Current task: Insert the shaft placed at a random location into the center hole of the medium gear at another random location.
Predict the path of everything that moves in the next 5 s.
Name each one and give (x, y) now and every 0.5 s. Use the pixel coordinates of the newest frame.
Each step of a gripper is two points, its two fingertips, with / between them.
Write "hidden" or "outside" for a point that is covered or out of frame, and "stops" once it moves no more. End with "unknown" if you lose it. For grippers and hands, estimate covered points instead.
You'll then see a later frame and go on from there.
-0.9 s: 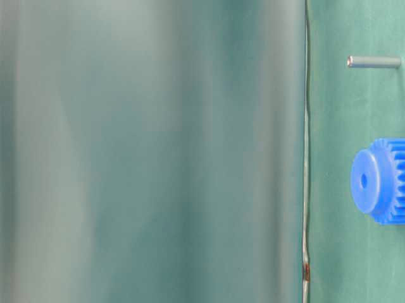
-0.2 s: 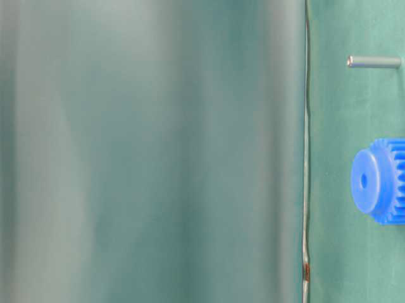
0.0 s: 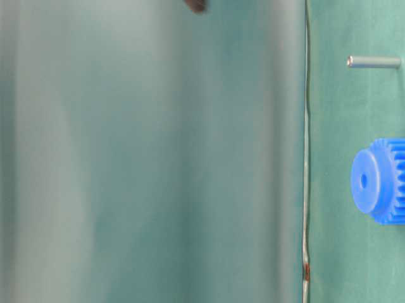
silver metal shaft: (374, 62) (374, 62) (374, 62) (374, 62) (374, 62) (310, 68) (308, 67) (314, 104) (320, 141) (326, 177) (341, 180)
black robot gripper: (201, 11)/(197, 11) (293, 48)/(279, 52) (349, 63)/(329, 63) (361, 72)/(342, 70) (355, 72)/(348, 71) (289, 77)/(286, 76) (289, 77)/(285, 76) (294, 115)/(290, 113) (299, 152)/(295, 150) (304, 189)/(300, 187) (319, 192)/(315, 190)

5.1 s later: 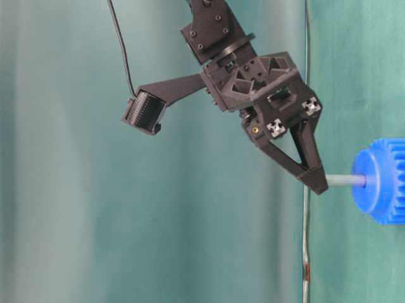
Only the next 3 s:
silver metal shaft: (345, 180) (360, 180) (377, 181) (381, 181) stops
black robot gripper: (323, 193)/(318, 190) (338, 193)/(334, 190) (357, 195)/(352, 192) (361, 196)/(356, 193) (370, 201)/(351, 190) (317, 198)/(302, 185) (267, 191)/(261, 180)

